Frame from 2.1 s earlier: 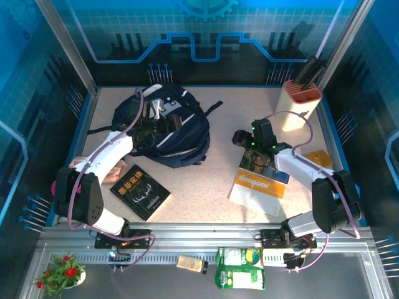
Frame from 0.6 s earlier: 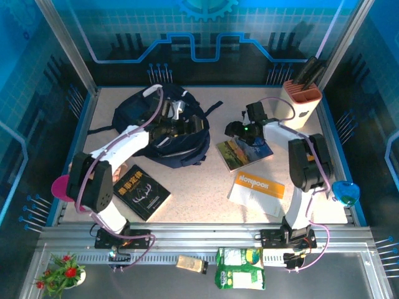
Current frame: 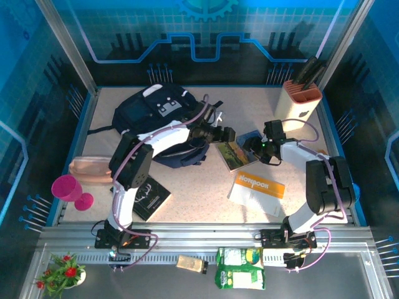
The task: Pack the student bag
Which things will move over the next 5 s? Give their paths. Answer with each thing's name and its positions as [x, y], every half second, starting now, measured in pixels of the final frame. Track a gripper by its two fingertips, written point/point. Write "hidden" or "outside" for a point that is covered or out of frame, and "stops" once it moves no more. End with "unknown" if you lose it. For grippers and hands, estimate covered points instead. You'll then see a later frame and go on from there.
blue landscape-cover book: [242, 151] [243, 148] [242, 148] [241, 148] [242, 148] [241, 147] [236, 143] [232, 138] [218, 128] [190, 110] [184, 105]
robot's left gripper: [220, 141]/[234, 140] [231, 155]/[239, 154] [236, 162]/[246, 163] [223, 149]/[232, 148] [222, 154]/[233, 152] [229, 155]/[235, 153] [232, 153]/[237, 150] [236, 149]/[237, 148] [211, 128]/[212, 127] [184, 115]/[185, 113] [183, 109]/[183, 108]
robot's right gripper: [245, 148]/[254, 155] [249, 143]/[256, 151] [248, 136]/[255, 143] [249, 144]/[257, 150] [248, 146]/[256, 152] [249, 144]/[256, 150] [250, 142]/[257, 148] [248, 141]/[255, 148] [240, 132]/[245, 142] [208, 119]/[211, 131] [195, 109]/[196, 118]

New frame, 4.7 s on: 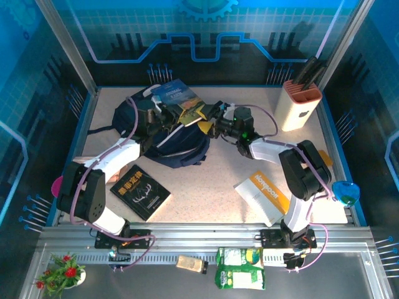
navy backpack: [162, 125] [162, 125] [162, 125] [162, 125] [162, 125] [163, 125] [167, 126] [170, 127] stops
blue landscape-cover book: [180, 103] [187, 106] [195, 110] [230, 110] [244, 116] [241, 121] [227, 126] [213, 131] [202, 130] [193, 126] hidden
robot's left gripper: [183, 111]/[184, 109] [183, 109]/[183, 108] [178, 119]/[184, 109] [170, 126]/[185, 125] [180, 135]/[191, 139] [182, 137]/[184, 138] [177, 120]/[178, 120] [178, 112]/[179, 112] [177, 110]/[177, 110] stops
robot's right gripper: [198, 111]/[199, 123] [194, 109]/[194, 115] [202, 114]/[203, 115] [241, 116]/[241, 117] [251, 123]/[252, 124] [251, 125]/[252, 127] [255, 130]/[256, 131] [227, 134]/[228, 135] [198, 129]/[199, 130] [205, 129]/[205, 130] [190, 129]/[191, 130]

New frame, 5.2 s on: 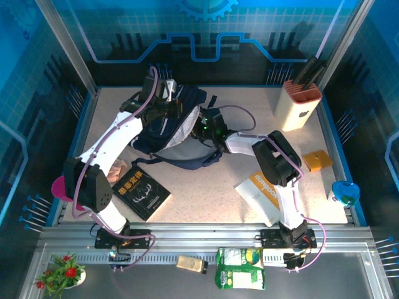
navy backpack: [173, 127] [171, 127] [167, 128] [163, 130] stops
orange and white notebook: [263, 197] [263, 197] [263, 197] [260, 191] [252, 174] [246, 159] [246, 159] [247, 161] [247, 163] stops
robot's left gripper: [179, 108]/[179, 108] [175, 104]/[175, 104] [172, 126]/[178, 125] [159, 128]/[177, 125] [161, 126]/[179, 123] [173, 131]/[190, 126] [207, 147]/[223, 141] [218, 161]/[232, 156] [219, 162]/[228, 159] [226, 164]/[233, 161] [228, 165]/[235, 162]
robot's right gripper: [183, 126]/[184, 127] [178, 127]/[185, 134] [220, 132]/[228, 140] [248, 164]/[260, 172] [243, 169]/[255, 178] [234, 140]/[243, 148] [248, 141]/[260, 148] [250, 162]/[263, 169] [246, 161]/[257, 169] [249, 154]/[258, 159] [250, 159]/[259, 165]

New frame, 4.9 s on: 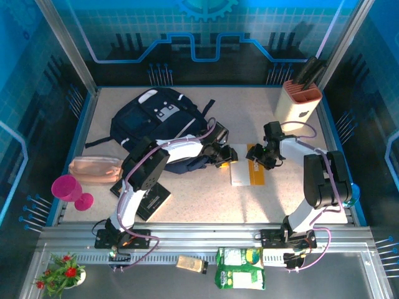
orange and white notebook: [247, 164] [247, 165] [247, 165] [248, 165] [249, 165] [249, 165] [246, 165] [233, 155] [217, 138] [203, 123] [198, 119]
robot's left gripper: [228, 165]/[235, 162] [229, 165]/[236, 162] [230, 165]/[237, 162] [232, 164]/[238, 161] [233, 161]/[239, 159] [228, 165]/[234, 163] [227, 165]/[234, 163] [229, 164]/[233, 162] [233, 151]/[233, 150] [193, 123]/[193, 123] [190, 116]/[190, 116]
robot's right gripper: [250, 159]/[259, 165] [250, 160]/[259, 166] [250, 159]/[259, 166] [248, 159]/[256, 166] [248, 159]/[256, 166] [254, 157]/[264, 163] [248, 162]/[259, 167] [244, 162]/[254, 168] [244, 150]/[255, 157] [228, 133]/[233, 146] [211, 128]/[212, 141]

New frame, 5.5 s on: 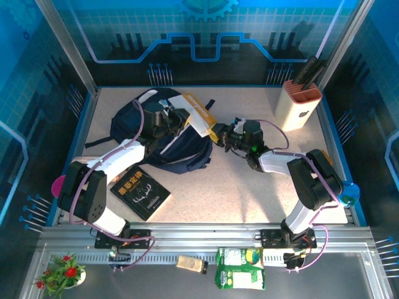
navy backpack: [163, 130] [163, 130] [163, 130] [163, 130] [164, 130] [167, 130] [174, 130] [181, 131] [180, 132] [179, 132] [183, 128]
orange and white notebook: [193, 115] [219, 111] [241, 111] [248, 113] [238, 118] [220, 127] [202, 128] [190, 125] hidden hidden hidden
robot's left gripper: [189, 116]/[190, 114] [178, 130]/[187, 122] [179, 132]/[192, 134] [181, 140]/[189, 144] [185, 137]/[186, 137] [178, 113]/[178, 113] [185, 112]/[185, 112] [186, 110]/[186, 110] [185, 111]/[185, 111] [171, 135]/[188, 133] [156, 149]/[175, 144]
robot's right gripper: [209, 129]/[209, 132] [226, 123]/[226, 123] [253, 121]/[253, 121] [256, 124]/[256, 124] [256, 127]/[257, 127] [242, 131]/[242, 131] [210, 137]/[210, 137] [190, 131]/[191, 131] [201, 134]/[206, 140] [230, 127]/[240, 134] [223, 130]/[234, 137]

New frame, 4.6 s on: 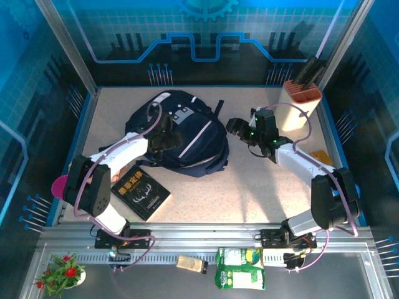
navy backpack: [179, 133] [184, 126] [189, 120] [191, 118] stops
black book with antler design: [140, 192] [140, 192] [140, 192] [140, 192] [144, 187] [162, 172] [162, 172] [162, 172] [164, 170] [166, 168] [168, 166]
robot's left gripper: [160, 146]/[178, 142] [161, 143]/[179, 139] [160, 136]/[181, 132] [136, 175]/[157, 168] [150, 170]/[168, 162] [169, 155]/[185, 145] [141, 168]/[159, 156] [141, 182]/[154, 172] [146, 183]/[155, 175] [154, 177]/[161, 170] [160, 173]/[164, 167]
robot's right gripper: [228, 125]/[239, 132] [223, 130]/[234, 136] [220, 133]/[233, 138] [212, 128]/[226, 132] [211, 131]/[225, 135] [206, 133]/[220, 136] [175, 154]/[187, 151] [175, 166]/[181, 164] [176, 167]/[181, 165] [178, 165]/[183, 163] [179, 164]/[184, 163]

